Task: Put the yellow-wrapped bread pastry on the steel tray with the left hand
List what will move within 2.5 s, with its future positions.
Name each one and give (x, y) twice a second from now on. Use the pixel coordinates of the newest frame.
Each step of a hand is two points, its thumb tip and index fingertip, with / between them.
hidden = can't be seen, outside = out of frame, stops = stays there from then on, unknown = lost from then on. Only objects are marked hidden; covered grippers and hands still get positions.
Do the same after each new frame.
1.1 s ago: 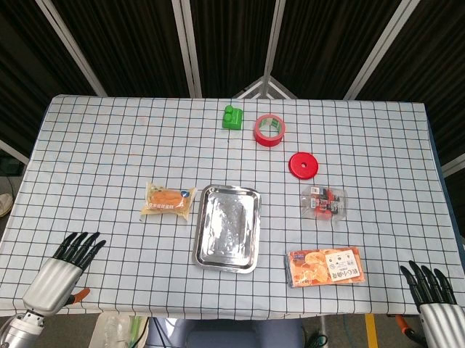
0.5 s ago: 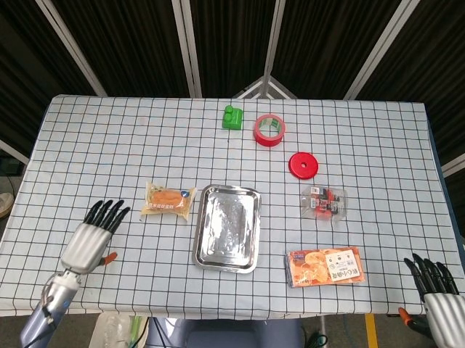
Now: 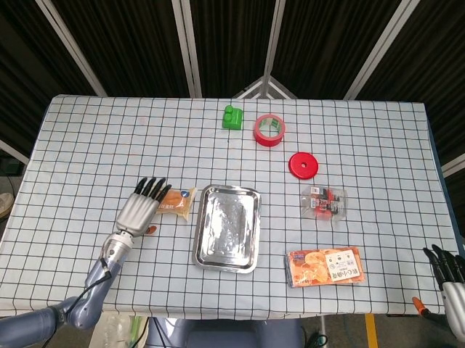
yellow-wrapped bread pastry: (169, 201) (168, 201) (167, 200) (198, 199) (230, 218) (230, 218)
left hand: (155, 228)/(171, 186) (161, 218)/(173, 182) (167, 212)/(175, 186) (196, 212)/(207, 186) (227, 231)/(251, 194) (162, 248)/(180, 206)
right hand: (414, 298)/(424, 249) (418, 297)/(428, 248) (418, 299)/(428, 249) (420, 298)/(431, 249) (425, 299)/(438, 249) (418, 307)/(429, 256)

